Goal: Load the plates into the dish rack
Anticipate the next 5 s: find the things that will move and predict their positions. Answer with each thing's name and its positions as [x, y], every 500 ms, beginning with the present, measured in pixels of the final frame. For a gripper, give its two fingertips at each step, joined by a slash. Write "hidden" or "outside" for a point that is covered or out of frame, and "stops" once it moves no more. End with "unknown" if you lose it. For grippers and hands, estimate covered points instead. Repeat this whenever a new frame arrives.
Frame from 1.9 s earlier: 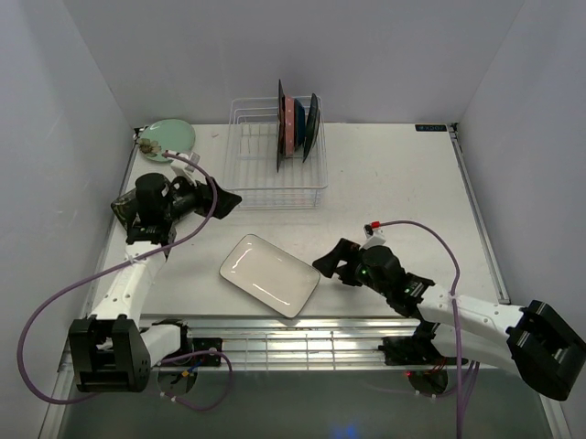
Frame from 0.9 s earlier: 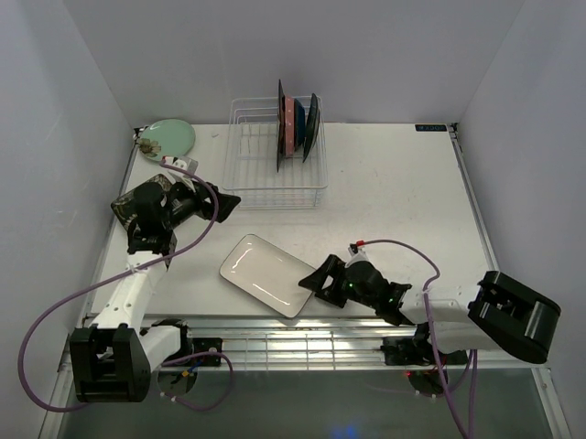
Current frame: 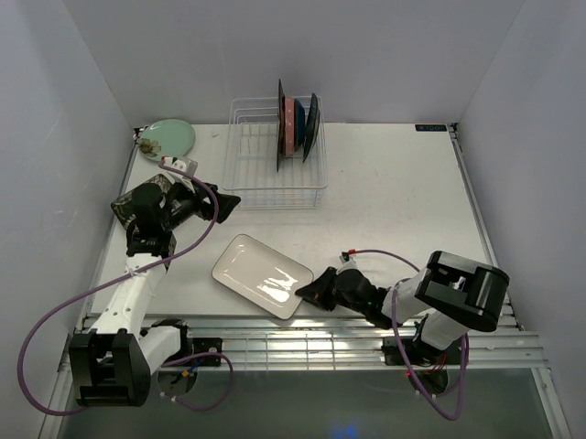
white rectangular plate: [263, 276] [279, 271] [280, 266] [273, 268] [268, 227] [264, 194] [255, 168] [249, 145] [248, 123] [262, 120] [264, 122]
robot's left gripper: [217, 186]/[239, 197] [215, 184]/[237, 196] [214, 184]/[236, 195] [204, 180]/[230, 189] [184, 178]/[213, 180] [167, 179]/[197, 174] [166, 180]/[195, 174] [166, 180]/[195, 174] [168, 180]/[198, 174] [184, 182]/[211, 179] [222, 192]/[240, 201]
robot's right gripper: [296, 291]/[297, 292] [314, 283]/[315, 283] [316, 272]/[317, 272] [312, 265]/[313, 264] [308, 227]/[310, 227] [298, 193]/[300, 192] [278, 156]/[280, 155] [270, 131]/[271, 131] [269, 105]/[270, 105] [275, 104]/[276, 104] [274, 105]/[276, 105]

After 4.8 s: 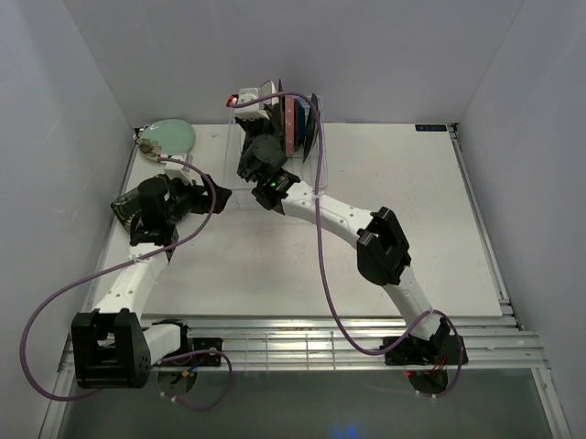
white rectangular plate: [266, 119] [261, 125] [257, 131] [264, 133] [274, 160] [277, 175] [271, 171] [267, 160] [264, 152] [262, 154] [259, 154]
robot's left gripper: [205, 187]/[230, 190] [230, 187]/[244, 195] [236, 178]/[250, 181] [240, 160]/[254, 163] [238, 149]/[253, 152] [234, 132]/[251, 135] [206, 140]/[222, 139] [218, 161]/[223, 157] [229, 163]/[228, 160] [238, 178]/[235, 170] [235, 171]/[234, 170]
robot's right gripper: [275, 103]/[276, 103] [275, 110]/[276, 109] [284, 108]/[286, 108] [290, 107]/[292, 107] [300, 119]/[302, 119] [292, 156]/[294, 156] [298, 144]/[300, 144] [296, 127]/[298, 126] [291, 124]/[294, 124] stops

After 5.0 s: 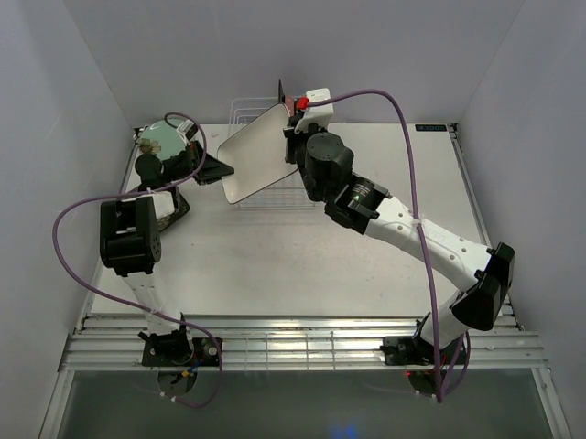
white rectangular plate: [259, 154] [258, 164] [260, 177] [258, 178] [258, 181] [259, 182] [263, 185] [269, 190] [269, 185] [264, 165] [255, 151]
robot's left gripper: [235, 171]/[235, 170] [231, 173]/[230, 172] [228, 180]/[228, 179] [226, 179]/[226, 179] [226, 181]/[226, 181] [226, 182]/[226, 182] [227, 182]/[227, 182] [228, 182]/[226, 179] [211, 179]/[209, 175] [197, 177]/[197, 176] [186, 165]/[196, 168]
robot's right gripper: [289, 125]/[291, 125] [293, 136]/[294, 136] [287, 157]/[315, 151] [299, 175]/[328, 169] [282, 188]/[303, 181] [280, 183]/[291, 179] [291, 181]/[293, 181] [292, 191]/[295, 190] [303, 188]/[307, 187] [295, 157]/[300, 156] [275, 152]/[280, 151]

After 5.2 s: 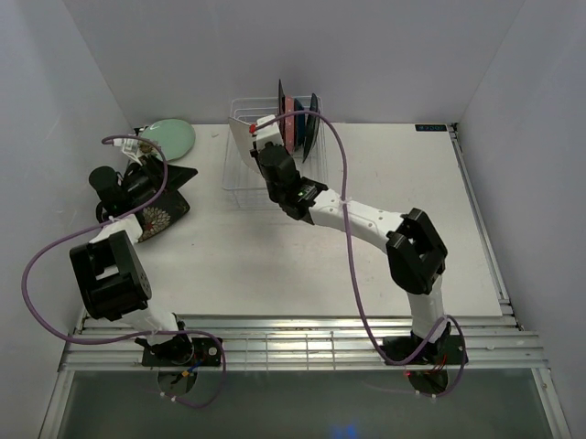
white rectangular plate: [251, 149] [259, 116] [268, 106] [266, 120] [266, 117] [256, 133] [255, 134] [255, 134] [253, 127] [250, 116] [251, 120]
robot's right gripper: [269, 148]/[274, 146] [266, 118]/[271, 117] [277, 115]/[282, 115] [274, 125]/[278, 125] [273, 124]/[278, 123] [263, 139]/[267, 138] [262, 141]/[265, 140] [260, 138]/[264, 137] [255, 129]/[258, 127] [253, 118]/[257, 117] [253, 120]/[256, 118]

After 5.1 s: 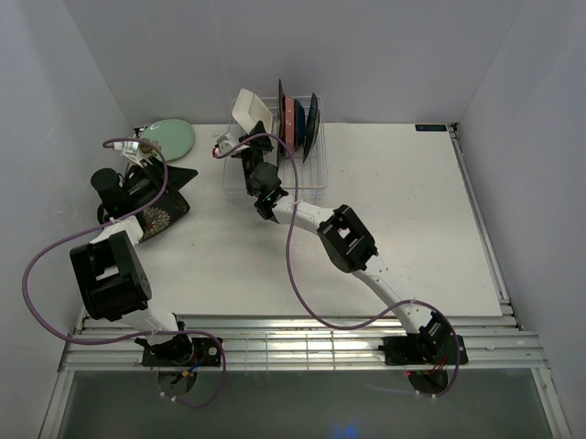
white rectangular plate: [254, 123] [262, 131] [268, 138] [270, 142] stops
robot's left gripper: [186, 172]/[196, 171] [186, 172]/[196, 171] [186, 172]/[196, 171] [187, 172]/[196, 171] [187, 172]/[196, 171] [187, 172]/[196, 171] [196, 173]/[205, 172] [214, 148]/[228, 148] [251, 143]/[267, 142] [261, 147]/[275, 145] [272, 139]/[273, 138]
robot's right gripper: [256, 122]/[259, 121] [261, 132]/[265, 131] [272, 136]/[277, 135] [268, 146]/[277, 146] [265, 141]/[274, 140] [267, 125]/[283, 123] [261, 137]/[279, 134] [297, 172]/[322, 168] [333, 214]/[358, 210] [347, 219]/[371, 217] [347, 220]/[372, 217]

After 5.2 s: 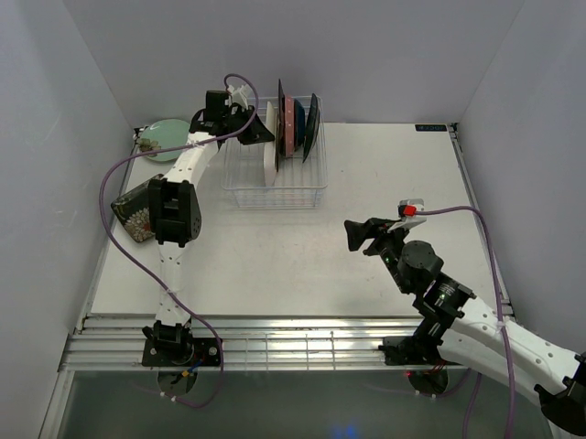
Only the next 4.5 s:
white rectangular plate: [270, 144] [270, 142] [269, 135] [268, 127] stops
robot's left gripper: [272, 139]/[274, 138] [272, 138]/[274, 137] [272, 127]/[273, 127] [270, 122]/[272, 122] [269, 122]/[275, 120] [266, 123]/[280, 118] [244, 120]/[259, 115] [193, 129]/[214, 127] [157, 170]/[186, 170] [111, 219]/[136, 207]

